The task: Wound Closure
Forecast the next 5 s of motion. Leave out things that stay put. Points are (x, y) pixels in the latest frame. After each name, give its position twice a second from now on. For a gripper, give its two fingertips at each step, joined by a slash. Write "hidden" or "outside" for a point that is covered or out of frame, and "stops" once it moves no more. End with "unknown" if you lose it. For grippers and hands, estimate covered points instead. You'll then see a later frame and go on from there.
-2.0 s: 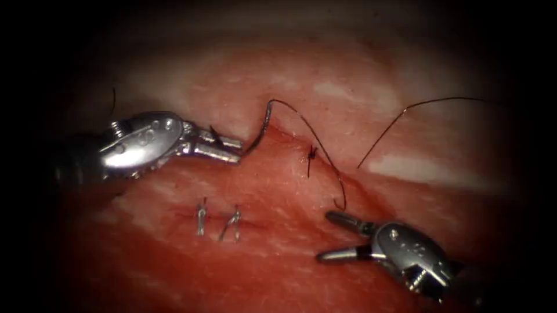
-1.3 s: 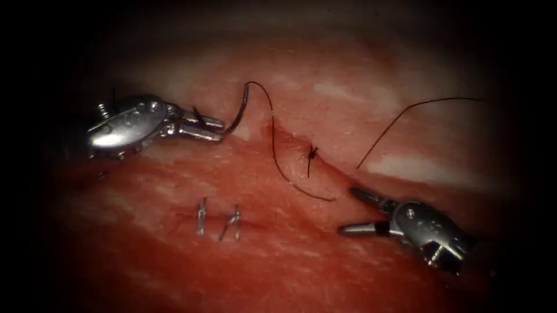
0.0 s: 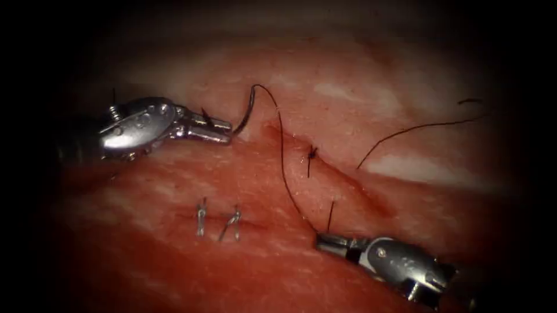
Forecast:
black suture thread: (344, 157) (326, 148) (317, 141) (309, 134) (304, 134) (299, 154) (296, 170) (294, 185) (280, 178) (262, 160) (266, 155)
right gripper: (318, 237)/(315, 245) (295, 276)/(292, 286) (310, 231)/(303, 253) (325, 187)/(314, 220) (315, 201)/(312, 209) (305, 245)/(302, 254) (291, 272)/(289, 280) (277, 294)/(275, 302) (272, 298)/(268, 312) (295, 282)/(289, 308) (386, 226)/(379, 266)

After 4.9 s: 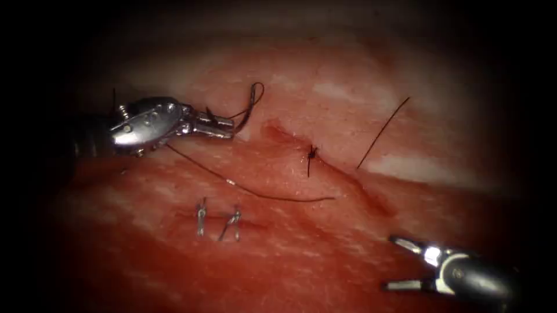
curved suture needle: (236, 115) (238, 116) (243, 119) (244, 119) (244, 119) (242, 119) (241, 118) (239, 117) (245, 121) (257, 123) (274, 117)
black suture thread: (265, 155) (270, 154) (272, 152) (266, 148) (268, 144) (266, 147) (265, 150) (263, 153) (264, 149) (263, 143) (272, 131)
left gripper: (234, 123)/(232, 136) (238, 124)/(236, 136) (242, 129)/(240, 141) (243, 129)/(241, 141) (244, 129)/(242, 141) (242, 128)/(240, 140) (240, 128)/(238, 140) (238, 127)/(237, 139) (244, 131)/(242, 142) (256, 133)/(254, 146) (262, 123)/(261, 139)
right gripper: (390, 238)/(382, 286) (369, 179)/(366, 185) (339, 174)/(336, 180) (330, 187)/(327, 193) (334, 194)/(332, 200) (333, 197)/(328, 208) (331, 201)/(325, 215) (330, 204)/(321, 223) (366, 194)/(356, 220) (360, 190)/(349, 212) (363, 187)/(355, 204)

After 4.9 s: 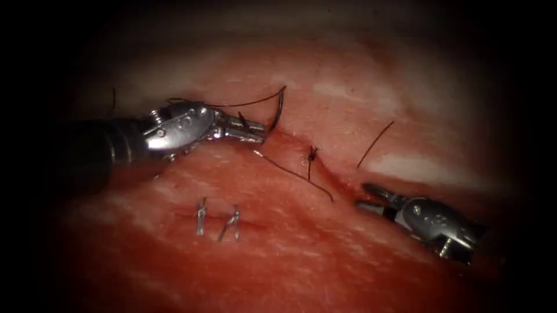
curved suture needle: (265, 116) (308, 120) (350, 123) (351, 123) (351, 123) (351, 123) (285, 115) (228, 122) (200, 154) (202, 186) (173, 229)
black suture thread: (261, 136) (318, 110) (374, 85) (375, 84) (376, 84) (375, 84) (373, 84) (370, 89) (359, 108) (341, 133) (325, 149)
left gripper: (265, 128)/(263, 141) (252, 105)/(252, 133) (238, 82)/(242, 125) (320, 50)/(336, 84) (327, 44)/(350, 71) (332, 49)/(350, 67) (317, 44)/(323, 54) (295, 55)/(295, 61) (277, 93)/(277, 100) (278, 134)/(278, 141) (254, 176)/(254, 183)
right gripper: (363, 186)/(356, 203) (361, 189)/(353, 206) (359, 192)/(350, 210) (355, 193)/(346, 210) (354, 194)/(345, 212) (352, 193)/(343, 212) (364, 191)/(355, 210) (373, 173)/(366, 187) (362, 133)/(359, 140) (331, 99)/(327, 107) (329, 70)/(305, 115)

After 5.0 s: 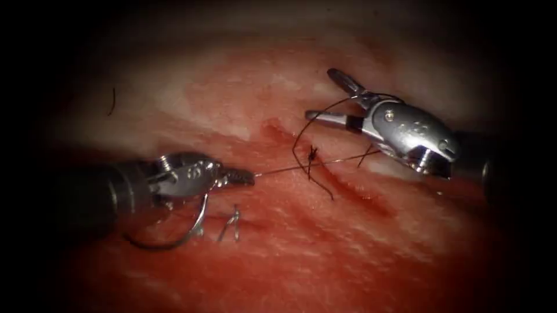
curved suture needle: (173, 229) (126, 254) (113, 285) (165, 170) (222, 102) (246, 77) (252, 106) (254, 156) (251, 205) (243, 229) (243, 219)
black suture thread: (325, 149) (316, 166) (318, 174) (333, 142) (344, 125) (341, 123) (343, 139) (351, 153) (361, 165) (368, 173) (369, 171)
left gripper: (254, 176)/(254, 183) (217, 191)/(217, 202) (221, 219)/(221, 230) (281, 95)/(281, 109) (324, 36)/(325, 48) (333, 24)/(334, 34) (328, 62)/(328, 70) (321, 115)/(321, 123) (322, 166)/(322, 175) (326, 192)/(326, 202) (324, 179)/(324, 189)
right gripper: (329, 70)/(305, 115) (314, 88)/(292, 130) (312, 90)/(292, 130) (301, 116)/(283, 157) (292, 129)/(275, 172) (284, 137)/(268, 182) (281, 131)/(266, 177) (304, 111)/(282, 159) (341, 106)/(313, 145) (373, 124)/(345, 148) (382, 133)/(355, 155)

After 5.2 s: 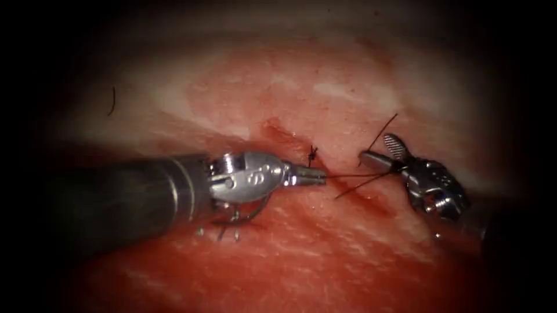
curved suture needle: (245, 213) (238, 206) (236, 182) (238, 111) hidden hidden hidden hidden hidden hidden hidden
black suture thread: (370, 170) (367, 161) (367, 159) (363, 148) (360, 129) (357, 111) (354, 108) (353, 111) (352, 117) (350, 124) (351, 129)
left gripper: (326, 173)/(326, 183) (320, 165)/(320, 175) (316, 143)/(316, 152) (315, 76)/(314, 84) outside outside outside outside outside outside outside
right gripper: (386, 135)/(360, 156) (376, 123)/(355, 138) (354, 130)/(349, 135) (350, 148)/(344, 154) (342, 164)/(337, 170) (335, 181)/(330, 186) (328, 194)/(324, 200) (319, 201)/(314, 206) (309, 215)/(304, 221) (301, 226)/(295, 236) (309, 225)/(296, 246)

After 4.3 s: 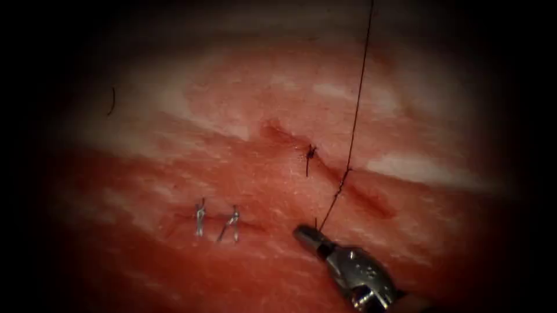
curved suture needle: hidden hidden hidden (260, 14) (238, 99) (216, 151) (216, 167) (225, 139) (234, 128) stops
black suture thread: (350, 122) (351, 127) (352, 133) (353, 138) (352, 134) (346, 146) (344, 158) (337, 170) (335, 178) (334, 183) (332, 184)
left gripper: outside outside outside outside (308, 85)/(306, 94) (291, 123)/(288, 131) (286, 153)/(283, 161) (293, 131)/(290, 138) (302, 119)/(299, 126) (305, 117)/(302, 123) (301, 119)/(298, 125)
right gripper: (298, 226)/(294, 232) (306, 225)/(295, 242) (313, 225)/(296, 251) (320, 224)/(298, 261) (342, 172)/(334, 186) (348, 121)/(344, 127) (342, 91)/(337, 101) (327, 107)/(325, 129) (312, 147)/(317, 178) (303, 184)/(315, 217) (302, 213)/(319, 242)

